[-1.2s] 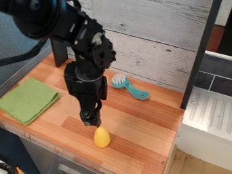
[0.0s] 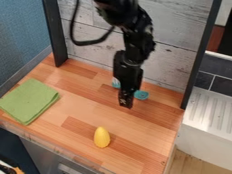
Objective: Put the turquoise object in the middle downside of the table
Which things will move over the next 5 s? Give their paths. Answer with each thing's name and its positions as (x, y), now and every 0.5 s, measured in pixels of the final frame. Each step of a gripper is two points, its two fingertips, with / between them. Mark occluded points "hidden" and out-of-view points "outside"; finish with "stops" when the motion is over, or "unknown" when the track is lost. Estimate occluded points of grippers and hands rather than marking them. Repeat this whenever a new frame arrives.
turquoise brush: (129, 87) (129, 87) (130, 86) (129, 86) (123, 91) (122, 96) (135, 109) (144, 132) (141, 152) (124, 142) (101, 135)
yellow toy corn: (102, 137) (102, 137) (102, 137) (102, 137) (102, 137) (102, 137) (102, 137) (102, 137) (102, 137) (94, 135) (74, 131)
black robot gripper: (126, 107)/(135, 89) (133, 109)/(142, 91) (139, 110)/(147, 93) (140, 104)/(145, 96) (136, 107)/(140, 101) (140, 111)/(143, 105) (157, 127)/(161, 120) (166, 153)/(170, 146) (162, 173)/(166, 168) (142, 160)/(146, 153) (120, 148)/(123, 141)

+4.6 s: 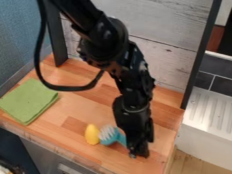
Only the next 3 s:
turquoise brush: (121, 140) (96, 133) (74, 130) (66, 127) (76, 122) (87, 120) (89, 122)
yellow toy corn: (93, 134) (69, 131) (47, 128) (35, 126) (31, 125) stops
black robot gripper: (138, 157)/(142, 150) (115, 146)/(119, 139) (94, 139)/(98, 133) (87, 135)/(91, 129) (96, 131)/(100, 125) (104, 131)/(108, 122) (102, 132)/(108, 118)

